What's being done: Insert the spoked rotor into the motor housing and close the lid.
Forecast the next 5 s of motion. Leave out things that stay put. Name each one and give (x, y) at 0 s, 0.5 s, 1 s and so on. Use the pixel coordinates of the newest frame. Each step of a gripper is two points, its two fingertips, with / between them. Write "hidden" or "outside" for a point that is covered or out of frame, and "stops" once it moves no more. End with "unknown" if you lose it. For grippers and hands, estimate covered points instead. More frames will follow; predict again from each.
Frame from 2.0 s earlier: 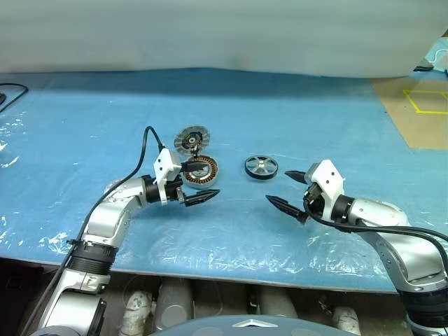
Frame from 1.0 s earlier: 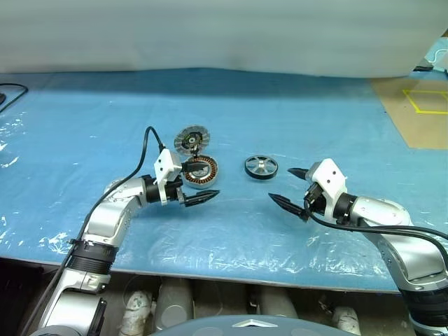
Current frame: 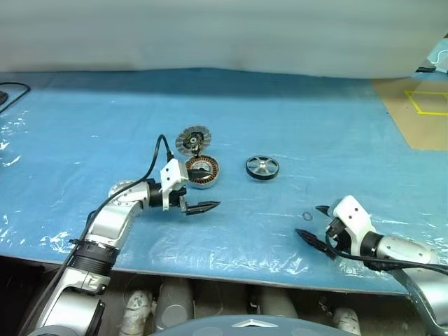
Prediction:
small dark ring washer: (307, 216) (307, 216) (307, 216) (307, 216) (296, 204) (267, 172) (265, 178) (285, 200) (290, 204) stops
left gripper: (213, 174)/(221, 202) (215, 174)/(223, 203) (216, 174)/(223, 202) (213, 173)/(221, 202) (208, 170)/(217, 198) (198, 162)/(207, 189) (188, 159)/(199, 186) (186, 160)/(198, 187) (193, 157)/(204, 185) (176, 162)/(190, 188) (160, 167)/(176, 192)
right gripper: (315, 207)/(295, 229) (315, 209)/(295, 229) (314, 204)/(293, 223) (309, 210)/(299, 220) (296, 200)/(291, 207) (268, 169)/(264, 177) (264, 175)/(261, 182) (283, 195)/(278, 202) (290, 193)/(278, 206) (225, 148)/(220, 167) (197, 160)/(204, 184)

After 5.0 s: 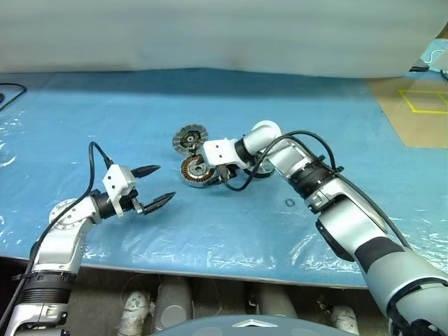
motor housing with copper coils: (199, 170) (200, 169) (199, 169) (201, 170) (205, 171) (227, 193) (228, 200) (228, 203) (230, 207) stops
round motor lid with circuit board: (190, 139) (190, 138) (190, 138) (192, 138) (198, 139) (221, 159) (226, 165) (226, 169) (228, 178) stops
left gripper: (160, 167)/(176, 192) (160, 164)/(177, 190) (162, 165)/(178, 191) (164, 166)/(180, 192) (164, 168)/(181, 193) (172, 175)/(186, 202) (178, 177)/(189, 205) (180, 174)/(191, 203) (183, 170)/(193, 200) (204, 178)/(209, 213) (216, 183)/(220, 220)
right gripper: (197, 160)/(204, 184) (195, 160)/(200, 183) (199, 160)/(207, 183) (200, 161)/(207, 184) (203, 162)/(211, 184) (227, 185)/(233, 208) (226, 192)/(233, 215) (230, 191)/(235, 218) (241, 188)/(242, 218) (274, 191)/(262, 213) (296, 196)/(276, 212)

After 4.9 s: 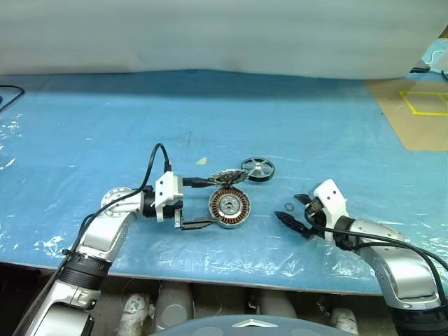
small dark ring washer: (289, 207) (289, 206) (288, 202) (284, 197) (284, 196) (284, 196) (276, 192) (255, 193) (230, 200) (227, 203) (226, 203)
left gripper: (216, 183)/(220, 220) (217, 185)/(219, 222) (216, 185)/(218, 221) (216, 183)/(219, 219) (216, 183)/(219, 218) (214, 184)/(218, 220) (215, 185)/(218, 222) (211, 188)/(215, 225) (204, 192)/(209, 226) (203, 185)/(208, 220) (205, 183)/(210, 218)
right gripper: (293, 195)/(274, 211) (301, 200)/(283, 213) (294, 203)/(289, 208) (294, 204)/(290, 207) (293, 188)/(279, 199) (287, 191)/(279, 198) (276, 188)/(272, 195) (255, 190)/(251, 196) (230, 197)/(227, 203) (227, 199)/(224, 206) (226, 200)/(223, 207)

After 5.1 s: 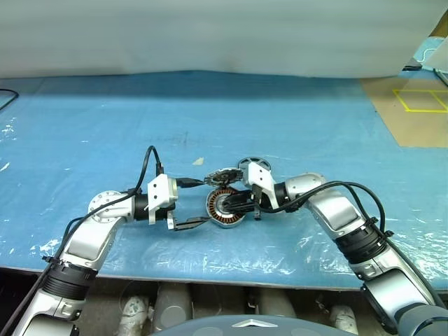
right gripper: (225, 200)/(223, 207) (225, 200)/(223, 207) (226, 199)/(223, 207) (226, 198)/(224, 207) (226, 197)/(224, 207) (225, 198)/(223, 207) (225, 198)/(223, 207) (223, 191)/(225, 216) (223, 190)/(222, 202) (221, 196)/(221, 200) (221, 198)/(222, 203)

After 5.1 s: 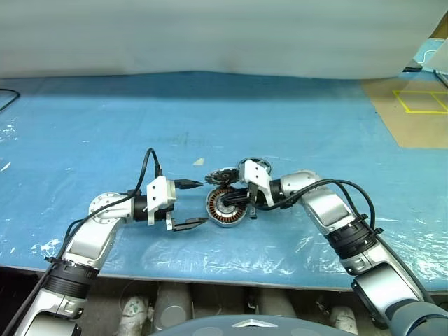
spoked rotor: (255, 169) (255, 169) (255, 169) (255, 169) (255, 169) (255, 169) (255, 169) (256, 169) (258, 169) (268, 176) (258, 197)
left gripper: (204, 184)/(209, 218) (204, 183)/(209, 218) (204, 183)/(209, 218) (198, 171)/(205, 204) (190, 156)/(199, 186) (186, 143)/(195, 172) (188, 141)/(195, 167) (191, 139)/(196, 164) (190, 144)/(195, 170) (188, 163)/(192, 191) (197, 184)/(198, 215)
right gripper: (221, 198)/(223, 203) (222, 200)/(223, 204) (224, 201)/(224, 206) (244, 171)/(242, 182) (265, 138)/(261, 158) (261, 140)/(259, 166) (257, 147)/(257, 173) (255, 154)/(256, 178) (259, 160)/(260, 172) (270, 168)/(270, 180) (261, 189)/(259, 202)

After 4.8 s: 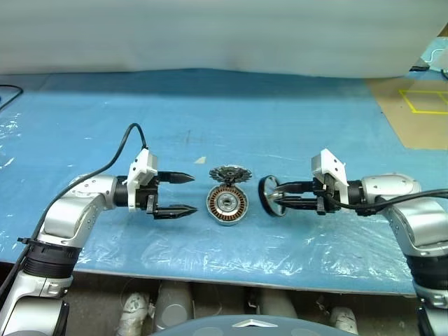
spoked rotor: (273, 196) (237, 199) (234, 194) (232, 195) (228, 200) (225, 202) stops
left gripper: (195, 179)/(198, 209) (199, 191)/(199, 224) (199, 190)/(201, 223) (200, 189)/(201, 222) (200, 189)/(202, 222) (200, 189)/(202, 222) (200, 189)/(202, 222) (199, 188)/(201, 221) (198, 188)/(200, 221) (194, 185)/(199, 215) (188, 172)/(194, 200)
right gripper: (275, 188)/(274, 201) (239, 191)/(238, 204) (235, 186)/(235, 198) (234, 187)/(234, 200) (234, 185)/(233, 208) (232, 184)/(229, 206) (226, 191)/(225, 198) (223, 193)/(222, 197) (233, 199)/(233, 203) (260, 167)/(259, 170) (235, 161)/(234, 164)

